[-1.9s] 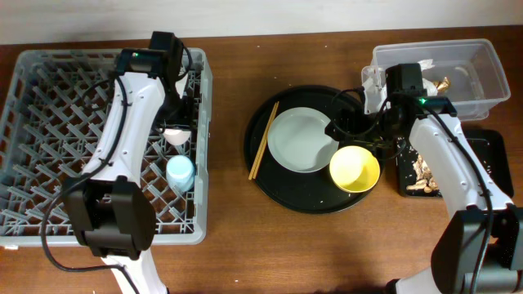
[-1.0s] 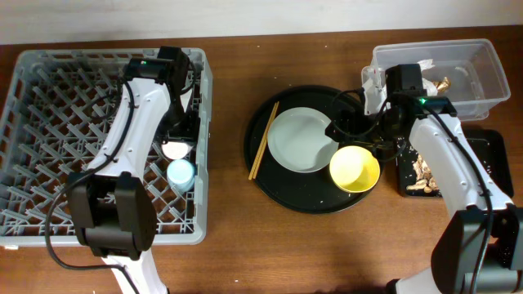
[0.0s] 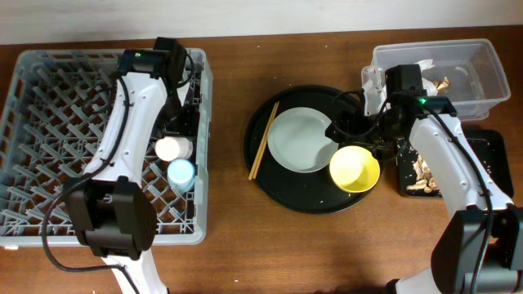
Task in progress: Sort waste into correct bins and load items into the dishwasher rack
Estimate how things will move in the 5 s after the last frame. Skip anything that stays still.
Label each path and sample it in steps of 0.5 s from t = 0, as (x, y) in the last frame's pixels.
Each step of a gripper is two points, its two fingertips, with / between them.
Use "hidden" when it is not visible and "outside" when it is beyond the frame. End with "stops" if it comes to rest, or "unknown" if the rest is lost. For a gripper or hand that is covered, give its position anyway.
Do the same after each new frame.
yellow bowl: (355, 169) (355, 169) (355, 169) (355, 169) hidden (354, 167) (353, 166) (264, 100) (183, 56) (162, 61) (171, 69)
robot's left gripper: (160, 137)/(191, 140) (185, 105)/(216, 107) (223, 106)/(252, 113) (312, 135)/(333, 152) (359, 181)/(364, 204) (364, 184)/(366, 197) (361, 190)/(361, 190) (344, 140)/(344, 140) (167, 41)/(167, 41) (184, 55)/(184, 55) (193, 59)/(193, 59)
robot's right gripper: (327, 133)/(359, 138) (332, 129)/(360, 133) (366, 141)/(400, 150) (416, 137)/(451, 160) (418, 137)/(454, 159) (466, 132)/(495, 162) stops

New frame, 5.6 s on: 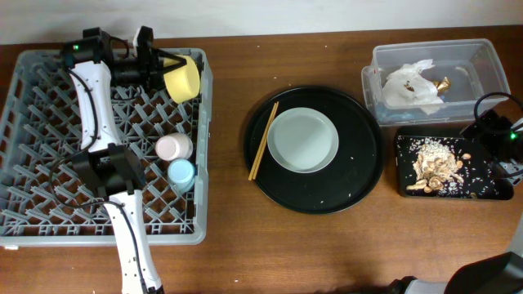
yellow bowl: (181, 78) (181, 78) (181, 78) (181, 78) (181, 78) (181, 78) (177, 81) (164, 88) stops
robot's left gripper: (187, 70)/(186, 60) (170, 70)/(171, 53) (136, 71)/(158, 62) (143, 70)/(174, 70) (129, 71)/(160, 72) (120, 72)/(154, 71) (156, 64)/(191, 72) (116, 72)/(158, 76) (182, 54)/(223, 65) (309, 151)/(323, 178) (313, 149)/(326, 176)

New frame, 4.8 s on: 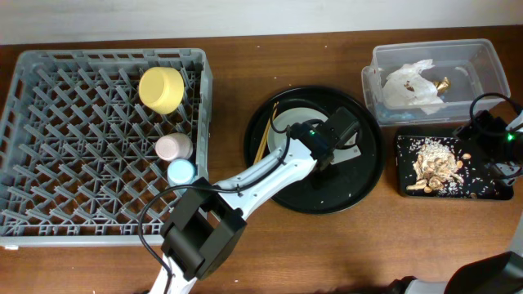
pale grey plate: (302, 140) (302, 140) (302, 140) (292, 131) (267, 108) (241, 86) (121, 95) (125, 118) stops
wooden chopstick: (262, 141) (262, 141) (262, 141) (261, 142) (257, 144) (253, 145) stops
robot's left gripper: (312, 150)/(325, 177) (314, 152)/(324, 178) (310, 154)/(317, 171) (306, 162)/(311, 176) (309, 163)/(309, 163) (273, 100)/(273, 100) (116, 85)/(116, 85) (123, 107)/(130, 105) (141, 76)/(162, 80) (245, 110)/(267, 124) (247, 123)/(266, 138)

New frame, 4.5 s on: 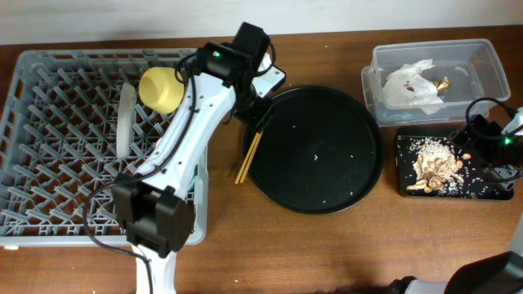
wooden chopstick: (253, 145) (253, 145) (253, 145) (250, 136) (175, 138) (135, 148) (143, 157) stops
wooden chopstick: (257, 145) (257, 145) (257, 145) (254, 136) (178, 134) (138, 140) (148, 147) stops
robot's left gripper: (245, 110)/(267, 124) (247, 123)/(266, 138) (251, 138)/(268, 153) (259, 148)/(260, 149) (216, 89)/(219, 89) (138, 133)/(140, 133) (130, 138)/(151, 136) (139, 102)/(185, 103) stops
robot's right gripper: (449, 138)/(480, 168) (449, 138)/(480, 168) (449, 138)/(480, 168) (449, 138)/(480, 168) (449, 138)/(480, 168) (449, 138)/(480, 168) (449, 138)/(480, 168) (447, 136)/(483, 162) (410, 180)/(457, 185) (366, 172)/(410, 161) (362, 178)/(401, 176)

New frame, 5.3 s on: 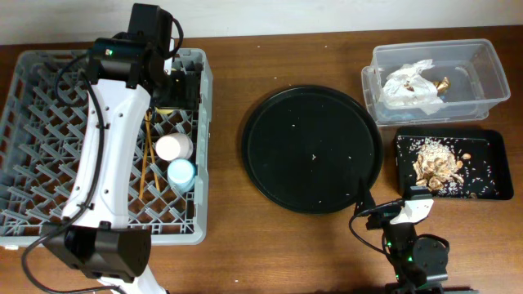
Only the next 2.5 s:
robot's left gripper: (141, 99)/(188, 100) (142, 92)/(189, 92) (122, 156)/(170, 153) (134, 186)/(180, 188) stops

